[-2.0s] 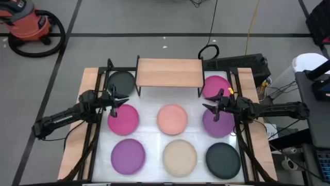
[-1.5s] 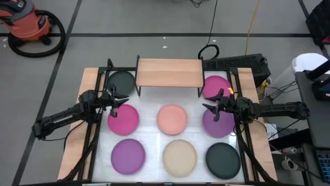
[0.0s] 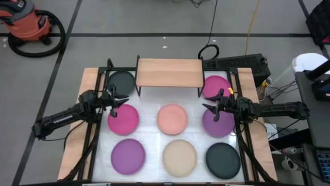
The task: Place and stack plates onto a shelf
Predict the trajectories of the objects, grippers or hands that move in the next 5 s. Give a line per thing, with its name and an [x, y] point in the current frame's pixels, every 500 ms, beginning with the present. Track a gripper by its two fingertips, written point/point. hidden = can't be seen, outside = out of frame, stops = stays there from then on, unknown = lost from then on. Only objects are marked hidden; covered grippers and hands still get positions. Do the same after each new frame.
robot's left gripper: [129, 97]/[129, 100] [129, 97]/[129, 100] [129, 97]/[129, 100] [126, 94]/[126, 97] [120, 78]/[121, 81] [125, 77]/[126, 79] [125, 85]/[126, 88] [123, 86]/[127, 91] [124, 89]/[128, 95] [125, 90]/[129, 95] [126, 91]/[127, 92]

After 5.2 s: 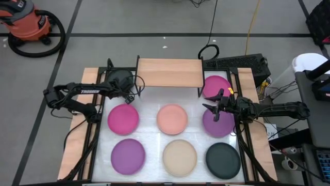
dark green plate: [121, 81] [114, 69] [126, 61] [149, 66] [153, 70] stops
robot's left gripper: [126, 90]/[127, 91] [122, 79]/[123, 79] [130, 72]/[130, 72] [150, 84]/[150, 85] [150, 84]/[150, 85] [148, 78]/[149, 82] [140, 76]/[141, 80] [136, 92]/[136, 97] [139, 101]/[139, 106] [140, 102]/[139, 106] [143, 103]/[143, 108]
robot's right gripper: [202, 105]/[203, 100] [202, 105]/[203, 100] [202, 105]/[203, 100] [202, 105]/[203, 100] [202, 105]/[203, 100] [202, 105]/[203, 100] [202, 105]/[203, 100] [202, 105]/[203, 100] [202, 105]/[203, 100] [202, 105]/[203, 100] [207, 95]/[208, 91]

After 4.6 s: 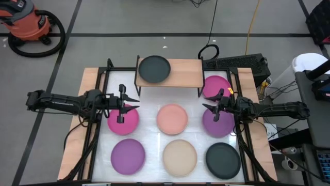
peach plate: [172, 119] [172, 119] [172, 119] [172, 119] [172, 119] [172, 119] [172, 119] [172, 119] [173, 117] [176, 109] [174, 89]
robot's left gripper: [140, 102]/[140, 106] [144, 103]/[143, 108] [143, 99]/[143, 104] [143, 99]/[143, 103] [143, 98]/[143, 103] [143, 98]/[143, 103] [143, 98]/[143, 103] [143, 98]/[143, 103] [143, 98]/[143, 103] [142, 98]/[143, 103] [135, 92]/[136, 97]
robot's right gripper: [202, 105]/[203, 100] [207, 95]/[208, 91] [195, 104]/[196, 98] [187, 111]/[188, 106] [193, 108]/[195, 103] [184, 123]/[184, 118] [185, 128]/[184, 123] [184, 127]/[184, 123] [184, 126]/[183, 123] [182, 122]/[181, 122] [174, 107]/[174, 107]

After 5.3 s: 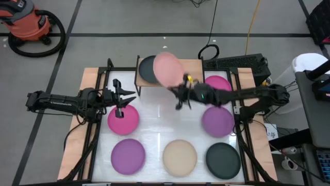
peach plate: [169, 70] [155, 61] [158, 67] stops
magenta plate: [123, 119] [123, 119] [123, 119] [123, 119] [123, 119] [123, 119] [123, 119] [122, 119] [123, 116] [126, 110] [131, 111]
robot's left gripper: [135, 92]/[136, 97] [135, 92]/[135, 96] [135, 92]/[135, 96] [135, 92]/[136, 97] [139, 94]/[140, 98] [136, 108]/[137, 112] [136, 115]/[137, 118] [138, 117]/[139, 121] [136, 118]/[138, 121] [135, 118]/[135, 118] [129, 117]/[130, 117]
robot's right gripper: [168, 86]/[168, 86] [155, 76]/[155, 76] [154, 79]/[155, 75] [163, 79]/[165, 73] [181, 103]/[182, 97] [185, 113]/[186, 108] [192, 111]/[193, 106] stops

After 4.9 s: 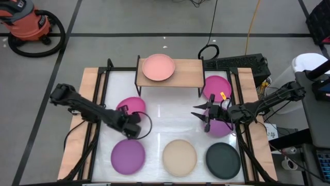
magenta plate: [131, 111] [131, 110] [131, 109] [130, 109] [127, 107] [115, 94] [135, 78] [159, 66] [158, 65] [153, 69] [155, 69]
robot's left gripper: [133, 121]/[133, 121] [128, 108]/[128, 108] [133, 128]/[133, 130] [131, 122]/[132, 128] [129, 120]/[129, 122] [120, 109]/[120, 110] [133, 92]/[133, 92] [154, 80]/[154, 81] [151, 82]/[151, 82] [146, 82]/[146, 82] [149, 79]/[149, 81]

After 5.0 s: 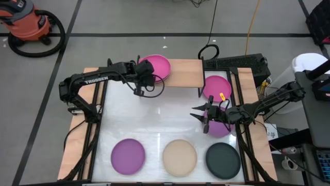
magenta plate: [217, 88] [217, 88] [217, 88] [217, 88] [217, 88] [217, 88] [216, 86] [216, 81] [209, 61] [189, 52] [157, 58]
robot's left gripper: [149, 79]/[149, 81] [147, 76]/[146, 81] [143, 62]/[144, 70] [134, 74]/[136, 82] [141, 93]/[142, 101] [142, 96]/[142, 104] stops
robot's right gripper: [190, 112]/[191, 108] [190, 112]/[191, 108] [192, 111]/[193, 107] [201, 100]/[203, 96] [207, 98]/[210, 95] [208, 99]/[211, 96] [210, 98]/[210, 97] [208, 88]/[208, 88] [210, 70]/[210, 70] [182, 61]/[182, 61] [156, 70]/[156, 70]

